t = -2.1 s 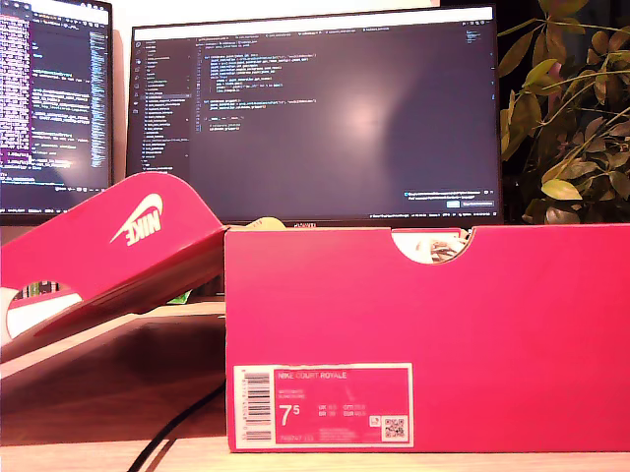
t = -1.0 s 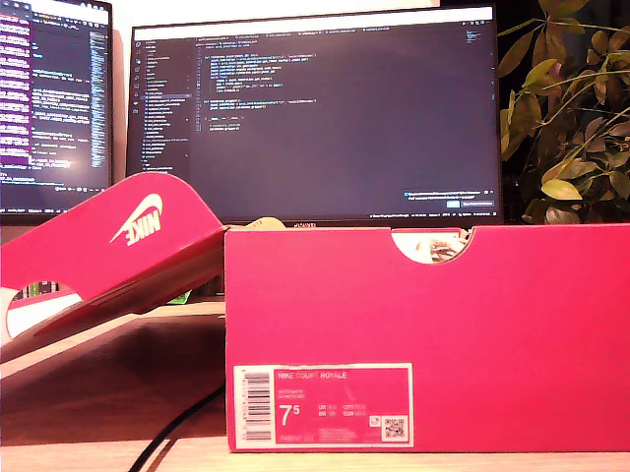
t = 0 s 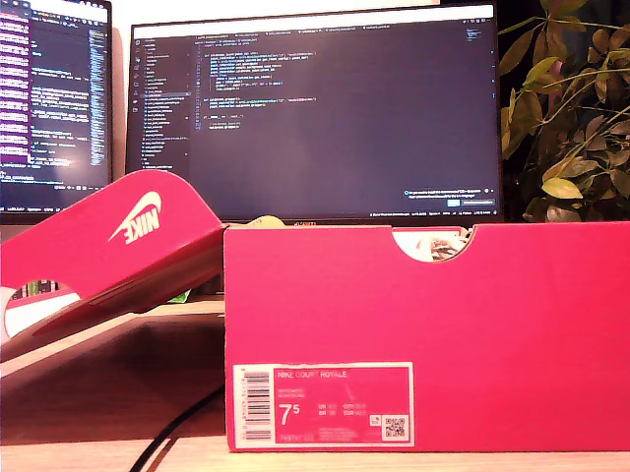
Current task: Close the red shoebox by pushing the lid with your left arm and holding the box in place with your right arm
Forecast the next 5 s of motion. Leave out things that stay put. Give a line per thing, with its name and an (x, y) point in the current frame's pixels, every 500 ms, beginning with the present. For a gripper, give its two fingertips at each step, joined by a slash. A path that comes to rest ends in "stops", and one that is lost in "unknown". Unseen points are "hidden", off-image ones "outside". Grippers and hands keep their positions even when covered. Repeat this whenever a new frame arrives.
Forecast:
red shoebox: (366, 320) (366, 320) (366, 320) (366, 319) (366, 318) (371, 308) (362, 292) (342, 280) (356, 282) (374, 290) (384, 308)
left gripper: outside outside outside outside outside outside outside outside (192, 31)/(186, 24) (277, 18)/(273, 12) (261, 28)/(259, 22)
right gripper: outside outside outside (549, 284)/(563, 289) (521, 278)/(536, 283) (516, 277)/(531, 282) (511, 277)/(526, 281) (488, 266)/(503, 270) (475, 207)/(489, 212) (493, 108)/(504, 112) (480, 156)/(492, 160)

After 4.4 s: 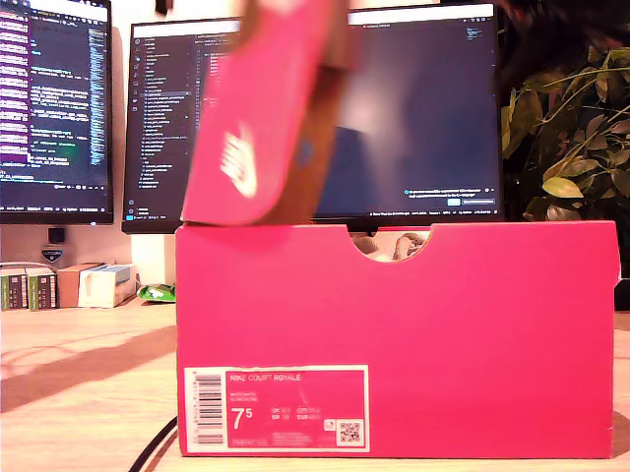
red shoebox: (372, 286) (382, 304) (392, 323) (400, 337) stops
left gripper: (281, 16)/(276, 10) (264, 26)/(262, 20) (248, 37)/(248, 30) (229, 43)/(231, 35) (202, 30)/(206, 23) (175, 17)/(180, 10) outside outside outside outside outside
right gripper: (495, 98)/(506, 102) (482, 147)/(494, 150) (469, 195)/(482, 199) (459, 224)/(473, 227) (461, 173)/(474, 177) (462, 122)/(475, 126) outside outside outside outside outside

